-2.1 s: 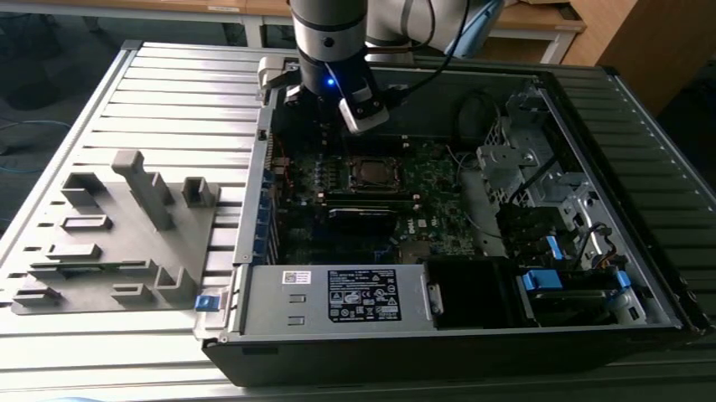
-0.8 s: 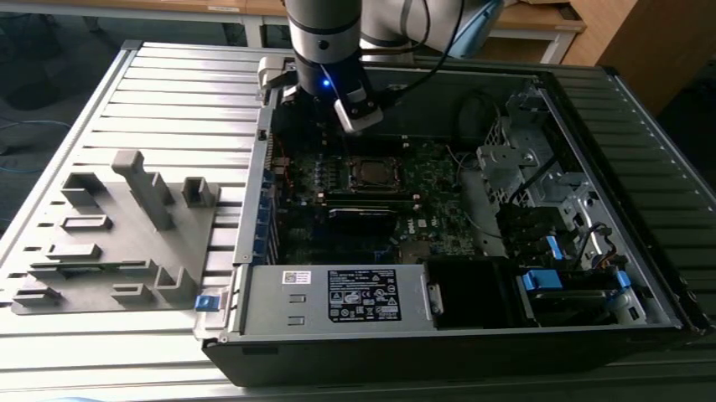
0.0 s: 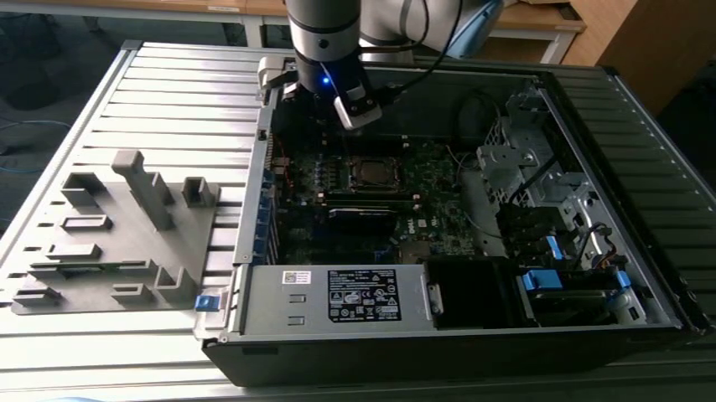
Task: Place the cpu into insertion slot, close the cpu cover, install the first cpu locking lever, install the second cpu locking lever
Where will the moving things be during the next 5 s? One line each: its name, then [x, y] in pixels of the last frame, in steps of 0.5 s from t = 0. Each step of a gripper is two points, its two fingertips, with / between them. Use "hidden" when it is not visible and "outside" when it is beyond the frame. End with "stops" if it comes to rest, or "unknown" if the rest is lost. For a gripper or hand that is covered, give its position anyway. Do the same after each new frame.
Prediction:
metal cpu locking lever: [346, 143] [346, 143] [348, 142] [352, 141] [360, 144] [368, 147] stops
gripper: [336, 130]/[336, 130] [337, 129]/[336, 129] [340, 129]/[339, 129] [345, 129]/[345, 129] [352, 129]/[352, 129] [356, 129]/[356, 129] [356, 129]/[356, 129] [357, 132]/[357, 132] [358, 133]/[358, 133] [362, 134]/[361, 134] [366, 134]/[366, 134]

